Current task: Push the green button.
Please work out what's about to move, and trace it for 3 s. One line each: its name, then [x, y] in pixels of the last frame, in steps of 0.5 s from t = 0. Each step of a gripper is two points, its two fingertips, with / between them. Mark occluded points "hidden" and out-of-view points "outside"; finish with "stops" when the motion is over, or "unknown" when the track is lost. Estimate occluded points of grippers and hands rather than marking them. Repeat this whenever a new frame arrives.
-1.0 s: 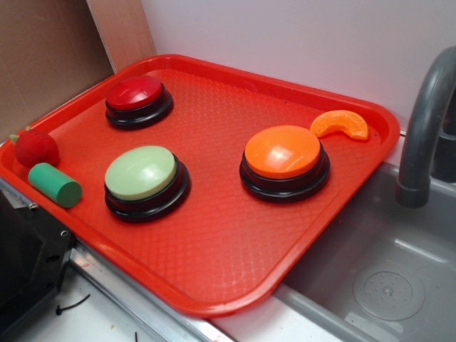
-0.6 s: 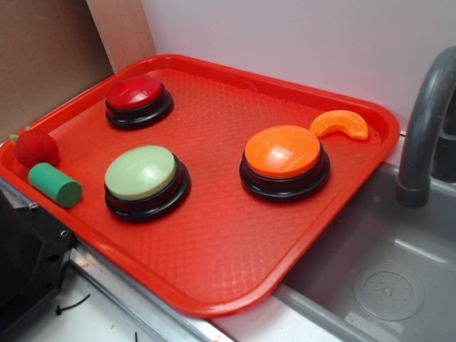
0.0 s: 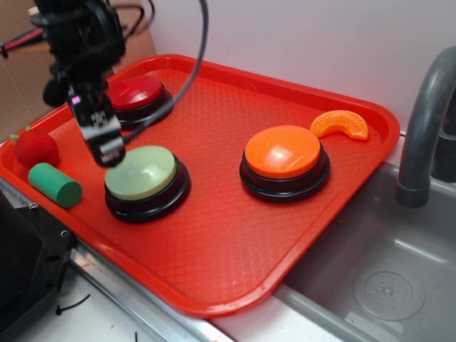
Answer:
robot's right gripper: [98, 128]/[120, 158] [115, 165]/[132, 197] [130, 168]/[146, 201] [126, 161]/[143, 189] [112, 125]/[132, 150] [98, 104]/[120, 127] [90, 90]/[113, 114]

